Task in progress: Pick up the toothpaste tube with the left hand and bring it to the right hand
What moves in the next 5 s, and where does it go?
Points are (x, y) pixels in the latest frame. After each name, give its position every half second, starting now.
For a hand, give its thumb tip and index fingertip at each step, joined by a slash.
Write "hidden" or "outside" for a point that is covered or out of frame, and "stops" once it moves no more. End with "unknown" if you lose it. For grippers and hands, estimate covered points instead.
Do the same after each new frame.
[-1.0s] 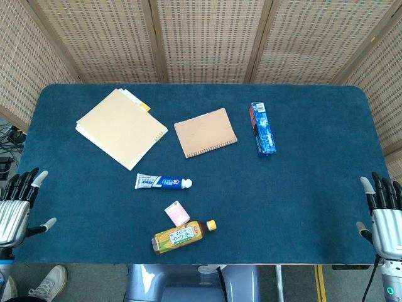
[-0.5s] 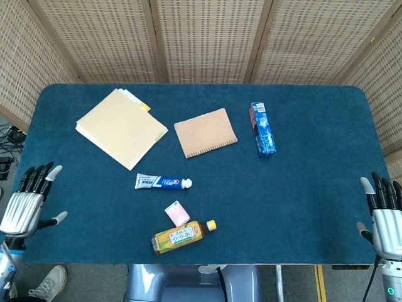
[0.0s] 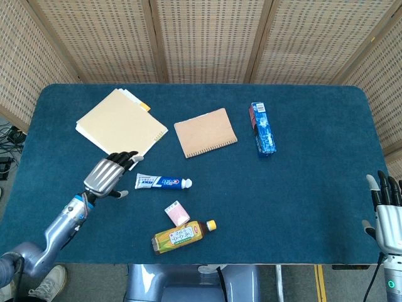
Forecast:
blue and white toothpaste tube: (163, 182) (163, 182) (163, 182) (162, 182) (162, 183) (160, 180) (161, 168) (173, 161) (195, 161) (216, 159) (225, 160)
left robot hand: (127, 193)/(143, 158) (143, 189)/(157, 165) (150, 189)/(163, 170) (155, 190)/(165, 174) (157, 189)/(164, 177) (156, 185)/(162, 175) (158, 175)/(163, 162) (170, 168)/(175, 155) (191, 167)/(196, 155) (211, 167)/(216, 154) (221, 166)/(224, 154)
right robot hand: (364, 221)/(368, 176) (368, 221)/(373, 176) (369, 221)/(375, 176) (369, 221)/(375, 176) (369, 222)/(375, 176) (367, 222)/(372, 176) (341, 210)/(353, 162) (301, 181)/(316, 137) (262, 150)/(270, 113) (223, 137)/(229, 104) (199, 137)/(206, 105)

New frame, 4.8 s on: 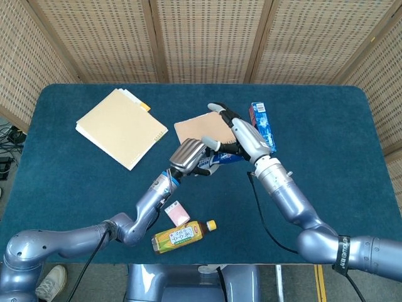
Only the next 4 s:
blue and white toothpaste tube: (223, 159) (227, 161) (227, 163) (227, 164) (226, 163) (225, 163) (226, 161) (223, 160) (183, 165)
left robot hand: (218, 165)/(222, 153) (225, 167)/(227, 155) (224, 170)/(228, 156) (224, 170)/(228, 156) (224, 169)/(228, 154) (225, 168)/(229, 154) (228, 165)/(230, 152) (221, 165)/(223, 152) (181, 169)/(186, 159)
right robot hand: (203, 138)/(209, 105) (193, 137)/(202, 104) (208, 133)/(215, 103) (217, 132)/(224, 103) (219, 132)/(225, 104) (220, 128)/(224, 103) (227, 121)/(229, 97) (237, 116)/(240, 91) (252, 137)/(263, 103)

